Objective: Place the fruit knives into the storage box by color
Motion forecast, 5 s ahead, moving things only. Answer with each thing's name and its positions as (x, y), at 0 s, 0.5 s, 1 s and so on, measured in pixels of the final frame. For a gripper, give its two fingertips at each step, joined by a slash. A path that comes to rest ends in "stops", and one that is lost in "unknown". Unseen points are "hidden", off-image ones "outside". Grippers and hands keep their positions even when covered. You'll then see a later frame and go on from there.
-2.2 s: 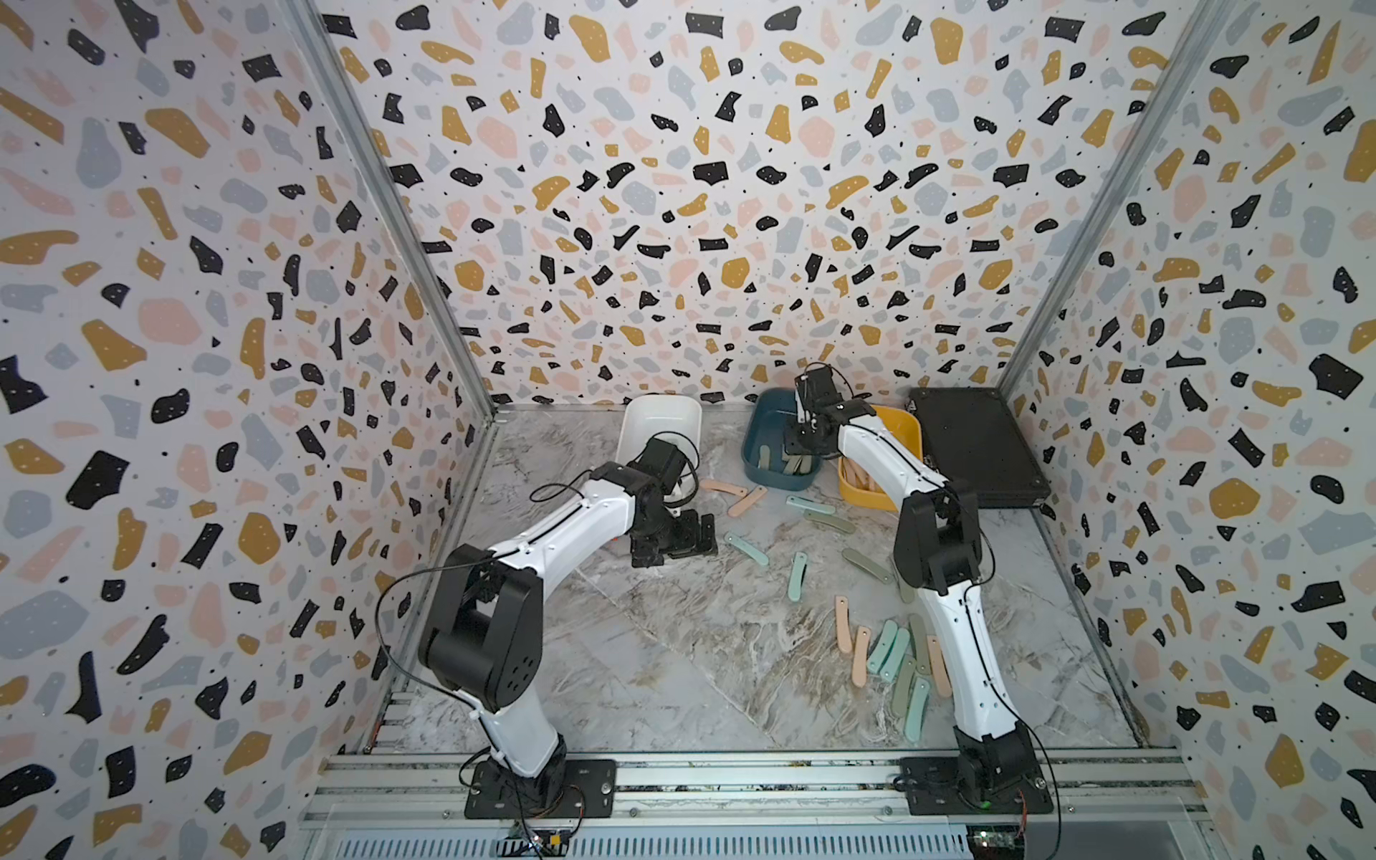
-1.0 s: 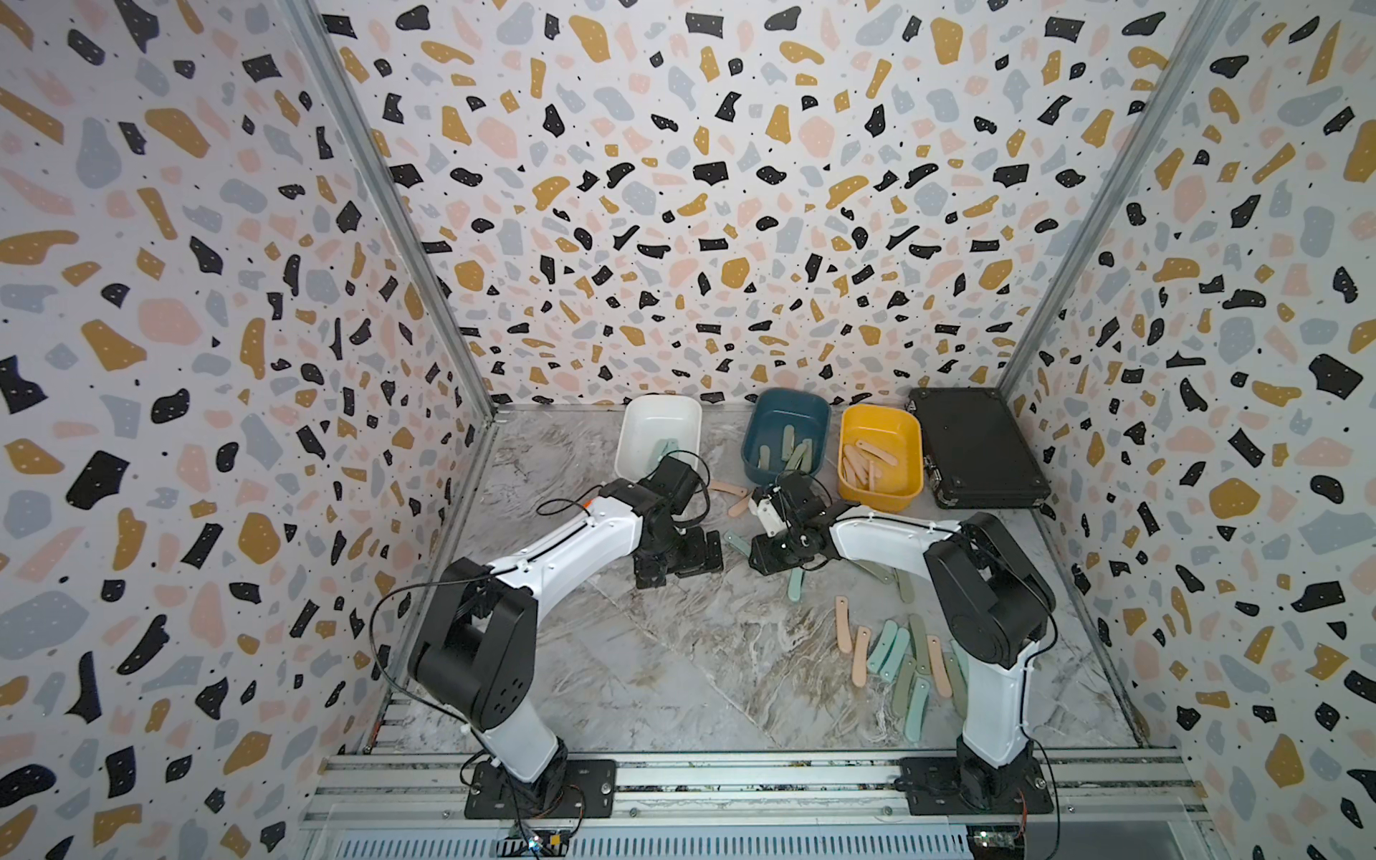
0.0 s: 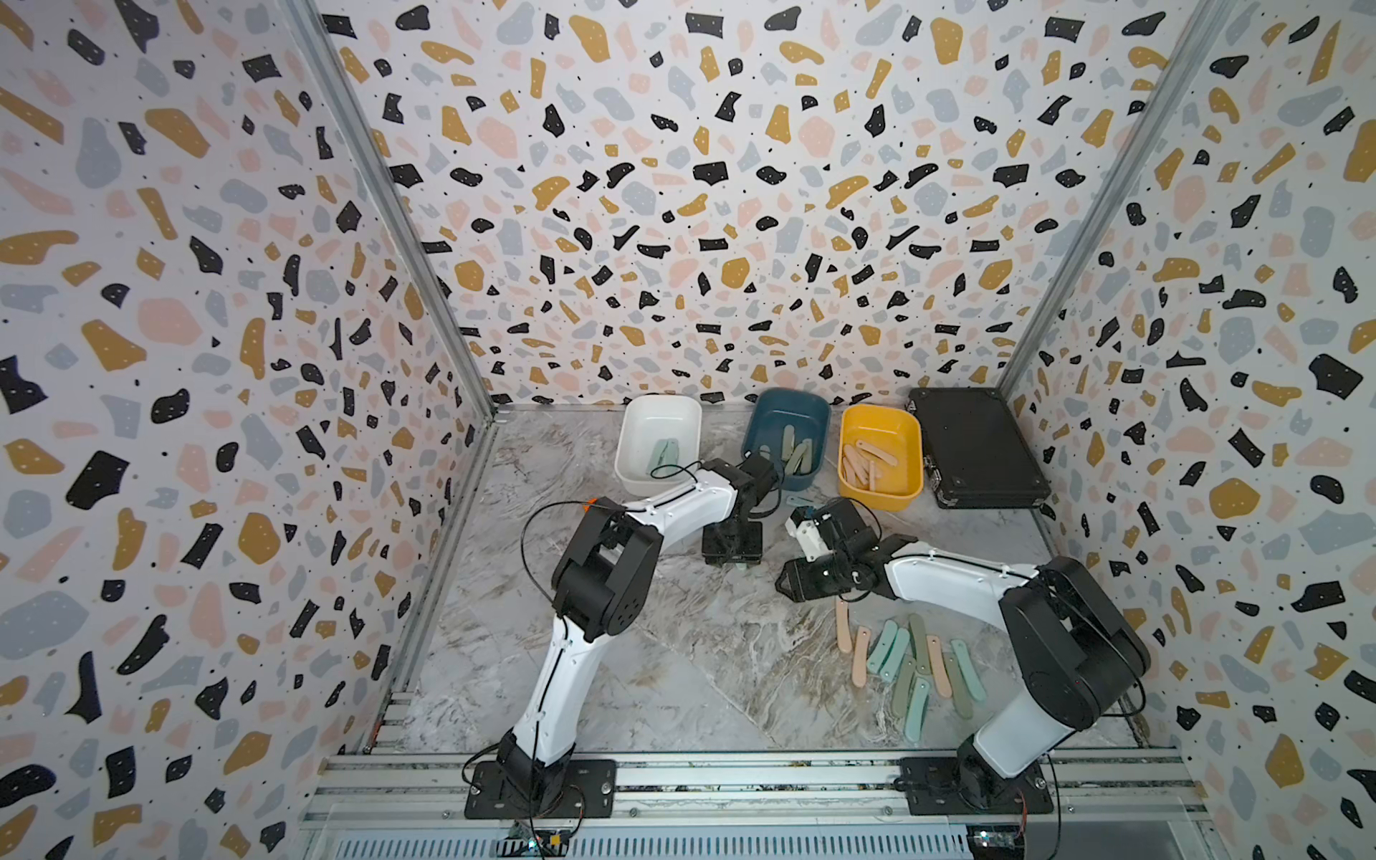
mint green fruit knife: hidden hidden hidden hidden hidden (806, 563) (785, 549) (746, 518) (694, 477) (674, 459) (676, 457)
left gripper: (753, 550)/(753, 561) (746, 550)/(746, 561) (709, 507)/(709, 519) (673, 464)/(673, 477) (666, 442)/(667, 466) (677, 447)/(679, 476) (683, 464)/(686, 494) (660, 501)/(667, 531) (645, 502)/(650, 533) (650, 515)/(656, 546) (670, 536)/(677, 568)
right gripper: (778, 580)/(787, 598) (787, 578)/(795, 596) (792, 580)/(801, 597) (798, 582)/(806, 599) (803, 588)/(811, 606) (800, 588)/(808, 603) (779, 572)/(788, 583) (744, 540)/(750, 550) (692, 492)/(700, 506) (699, 497)/(707, 514) (746, 538)/(753, 557)

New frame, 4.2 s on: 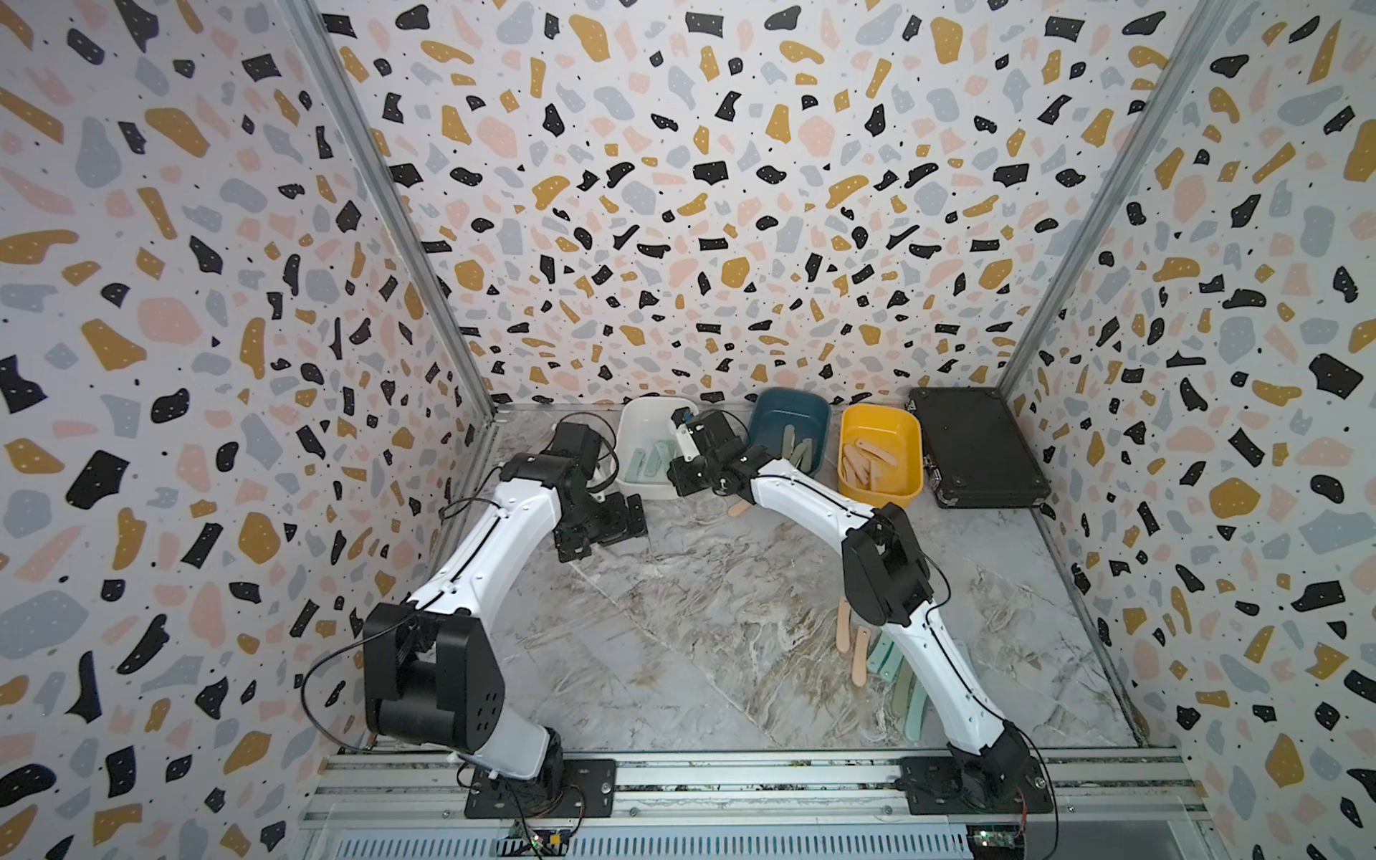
pink fruit knife: (843, 626) (843, 626) (843, 626) (843, 626) hidden hidden hidden hidden hidden (862, 469) (862, 469)
left gripper: (639, 503)/(643, 533) (658, 524)/(664, 555) (678, 544)/(686, 576) (694, 557)/(702, 589) (705, 558)/(712, 590) (716, 559)/(721, 591) (725, 555)/(729, 588) (733, 546)/(735, 578) (735, 548)/(737, 580) (728, 579)/(731, 613) (728, 595)/(730, 629)
right gripper: (671, 473)/(679, 488) (718, 514)/(726, 531) (765, 554)/(772, 574) (798, 583)/(805, 603) (809, 595)/(817, 612) (821, 608)/(829, 620) (835, 569)/(844, 580) (854, 456)/(862, 464) (852, 458)/(863, 470) (862, 541)/(869, 559) (859, 597)/(867, 613)

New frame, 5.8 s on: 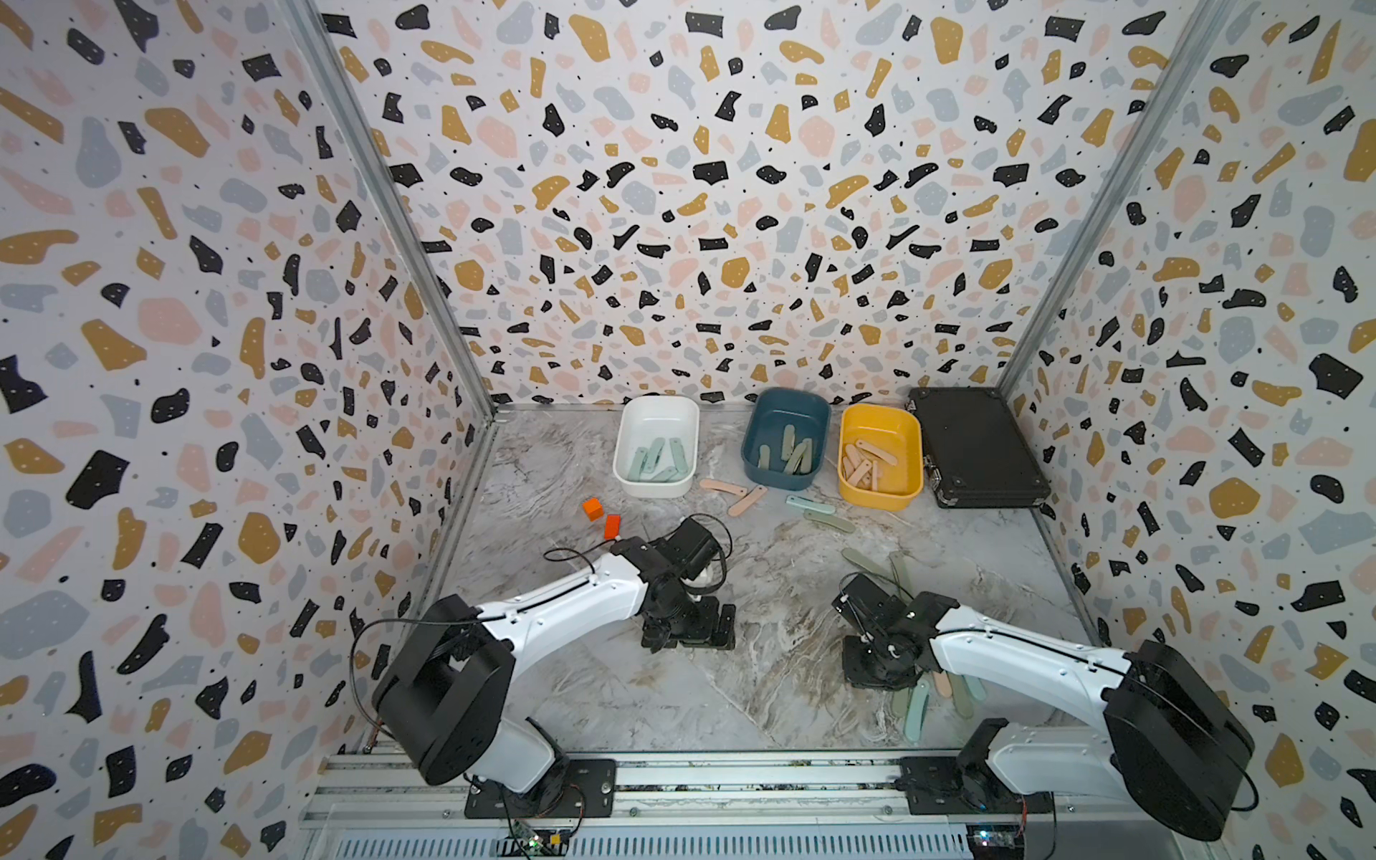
left gripper: (731, 611)/(731, 645) (735, 604)/(733, 639) (761, 553)/(761, 585) (763, 546)/(763, 578) (759, 553)/(759, 587) (759, 561)/(765, 596) stops
right gripper: (849, 669)/(860, 679) (841, 645)/(849, 656) (866, 501)/(873, 512) (869, 467)/(875, 477) (862, 471)/(873, 486) (864, 555)/(875, 568) (862, 563)/(871, 574) (862, 567)/(871, 578) (854, 561)/(862, 571) (858, 566)/(867, 577) (859, 571)/(867, 581)

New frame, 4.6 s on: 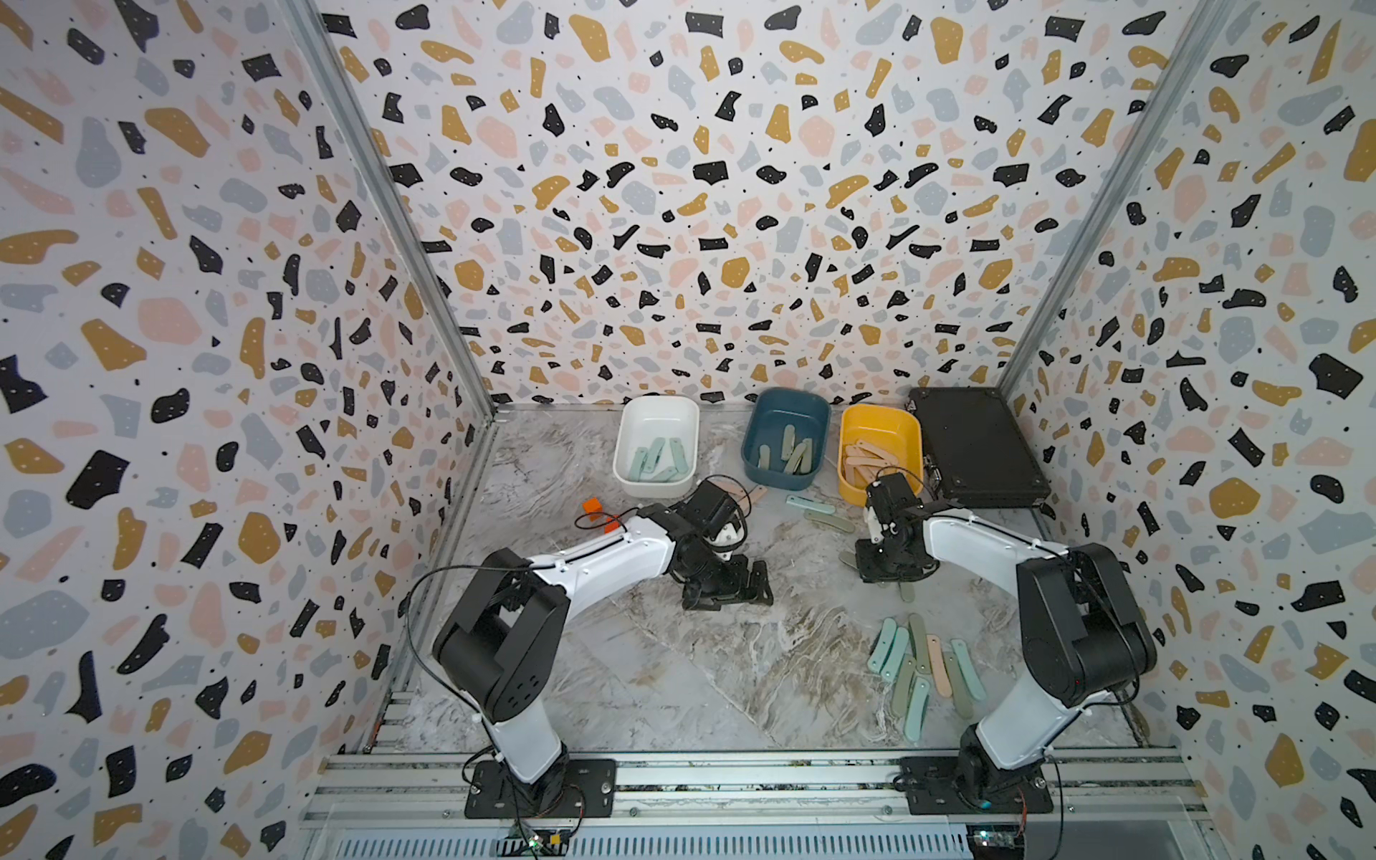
olive green fruit knife: hidden hidden hidden hidden (815, 585) (801, 583) (799, 561) (792, 501) (779, 442) stops
left gripper: (763, 565)/(770, 600) (763, 565)/(770, 600) (763, 565)/(770, 600) (769, 565)/(771, 597) (797, 561)/(775, 582) (806, 567)/(788, 580) (803, 547)/(796, 555) (793, 489)/(787, 498) (779, 432)/(771, 445) (783, 428)/(768, 448) (785, 420)/(768, 442)
right gripper: (860, 568)/(869, 578) (858, 571)/(867, 582) (857, 575)/(865, 586) (851, 582)/(859, 592) (827, 598)/(832, 607) (803, 601)/(808, 610) (796, 593)/(812, 609) (812, 565)/(833, 586) (835, 535)/(854, 559) (838, 533)/(853, 556) (840, 522)/(849, 541)

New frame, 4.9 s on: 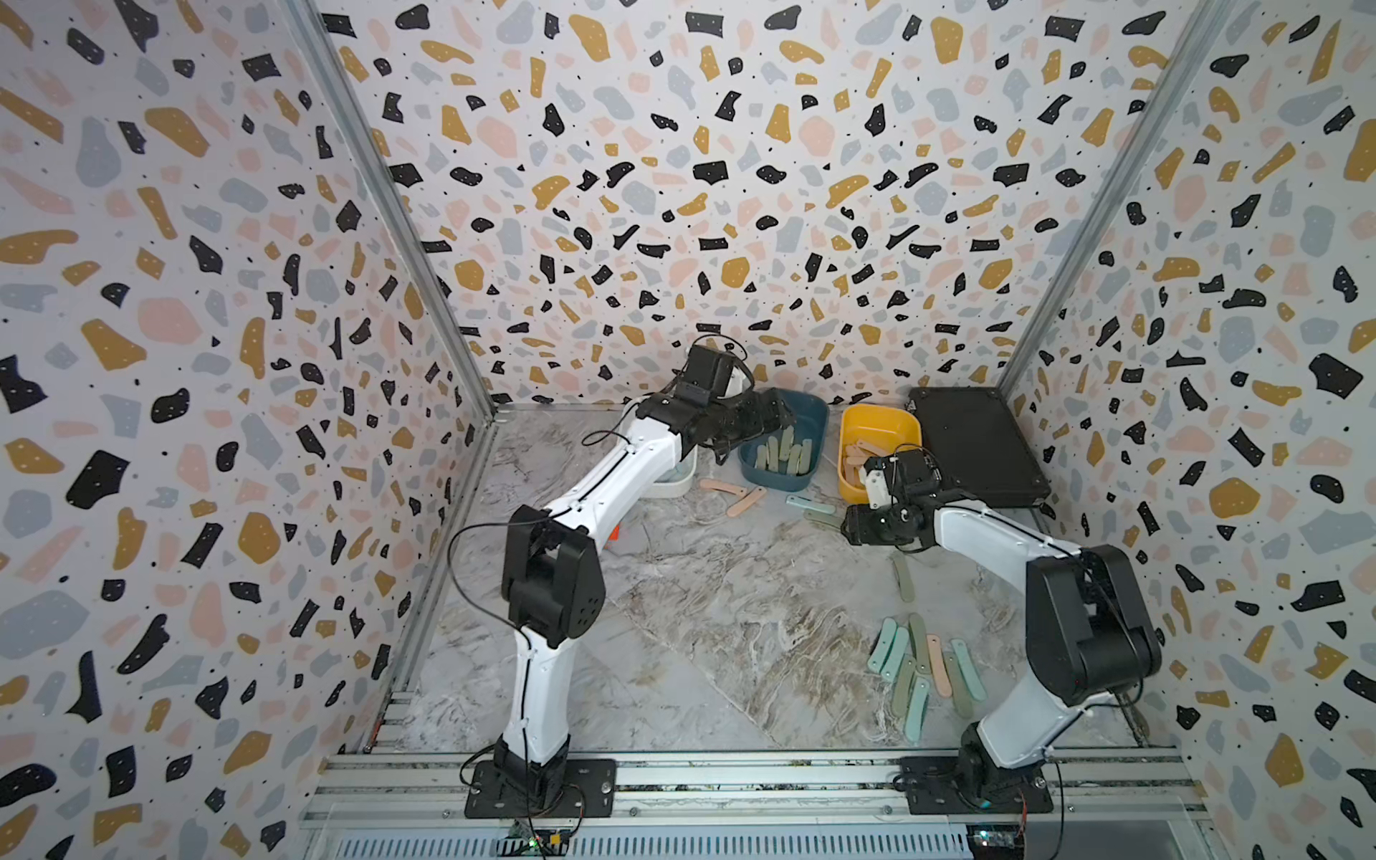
left gripper: (787, 413)/(768, 434) (775, 447)/(771, 474) (764, 476)/(773, 506) (759, 479)/(768, 509) (754, 483)/(763, 512) (750, 485)/(758, 513) (746, 483)/(752, 510) (742, 481)/(746, 508) (741, 482)/(743, 506) (748, 495)/(746, 512) (753, 506)/(748, 518)
right gripper: (843, 522)/(851, 542) (830, 521)/(838, 539) (819, 521)/(828, 538) (819, 525)/(828, 543) (819, 530)/(828, 547) (818, 529)/(827, 546) (811, 508)/(820, 526) (803, 487)/(814, 506) (798, 474)/(809, 493) (801, 488)/(813, 507) (804, 499)/(817, 519)

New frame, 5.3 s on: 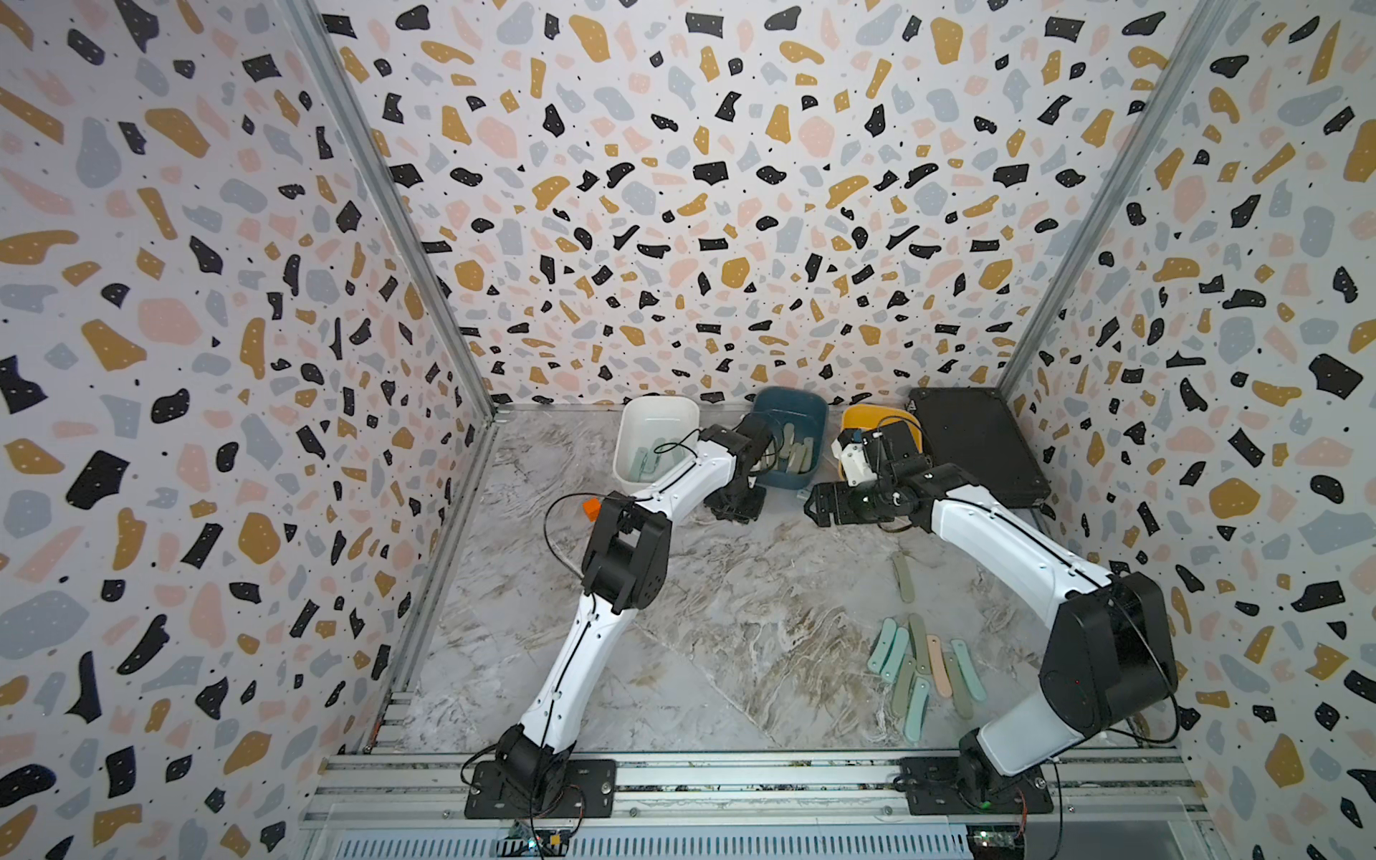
left gripper: (753, 510)/(748, 520) (757, 544)/(750, 557) (757, 546)/(755, 559) (772, 546)/(772, 561) (787, 529)/(791, 555) (787, 512)/(791, 542) (774, 500)/(779, 530) (761, 498)/(768, 528) (754, 505)/(760, 536) stops
right gripper: (806, 503)/(819, 522) (806, 529)/(821, 546) (789, 512)/(819, 533) (774, 518)/(798, 535) (785, 512)/(795, 520) (890, 426)/(899, 436) (877, 442)/(891, 457) (847, 473)/(861, 489) (811, 499)/(820, 513) (804, 494)/(815, 507) (808, 514)/(817, 525)

